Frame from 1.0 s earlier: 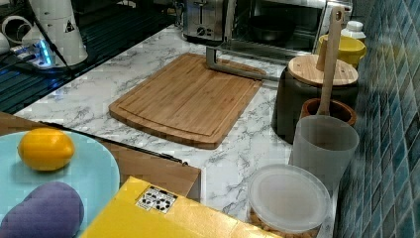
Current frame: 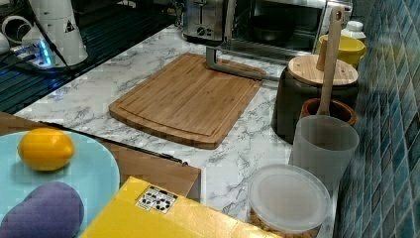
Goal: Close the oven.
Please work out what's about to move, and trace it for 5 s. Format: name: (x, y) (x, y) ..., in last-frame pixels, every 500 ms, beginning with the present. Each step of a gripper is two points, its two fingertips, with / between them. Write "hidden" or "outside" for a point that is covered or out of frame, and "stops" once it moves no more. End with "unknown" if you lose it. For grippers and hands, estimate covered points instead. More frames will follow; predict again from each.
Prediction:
glass toaster oven door: (259, 55) (259, 55) (259, 55) (259, 55) (259, 55) (259, 55) (259, 55) (259, 55) (261, 46) (265, 36) (270, 28)
robot gripper: outside outside (217, 69)/(233, 72) (221, 68)/(237, 71) (228, 65)/(243, 68) (233, 64)/(247, 65) (234, 65)/(247, 67) (235, 67)/(246, 69) (243, 49)/(251, 52) (251, 29)/(257, 31) (259, 9)/(264, 11)

